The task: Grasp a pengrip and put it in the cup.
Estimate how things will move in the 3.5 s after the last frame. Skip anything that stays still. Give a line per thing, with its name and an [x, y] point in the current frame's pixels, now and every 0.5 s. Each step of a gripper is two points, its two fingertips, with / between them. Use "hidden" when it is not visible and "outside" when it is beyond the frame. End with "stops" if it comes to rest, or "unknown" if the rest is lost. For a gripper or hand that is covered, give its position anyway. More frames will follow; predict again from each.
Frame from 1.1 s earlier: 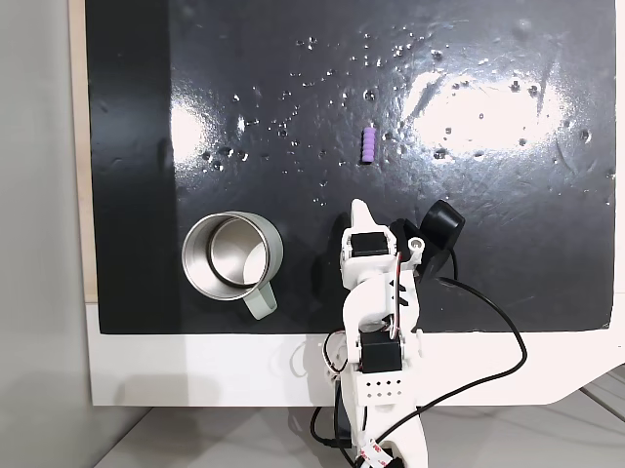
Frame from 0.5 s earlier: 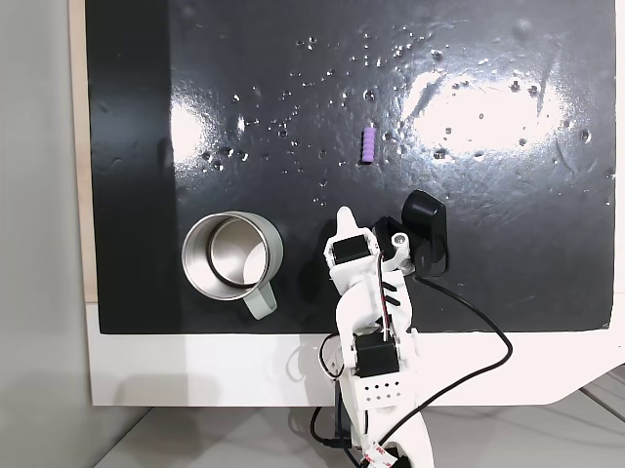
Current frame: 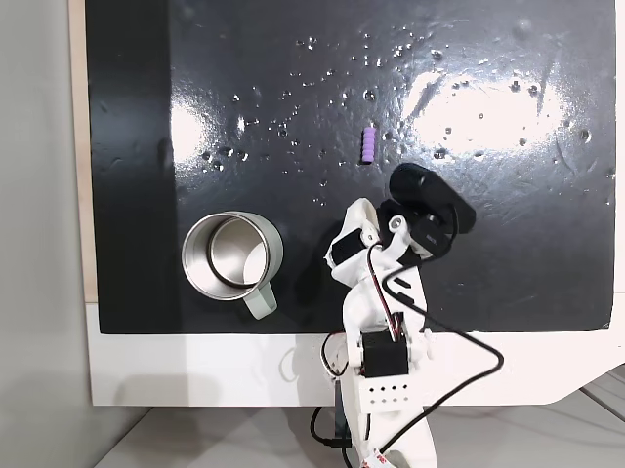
gripper: [368, 200]/[368, 200] [370, 184]/[370, 184] [382, 167]/[353, 159] [386, 162]/[351, 155] [380, 153]/[345, 148] [378, 149]/[362, 147] [382, 154]/[381, 154] [316, 208]/[315, 207]

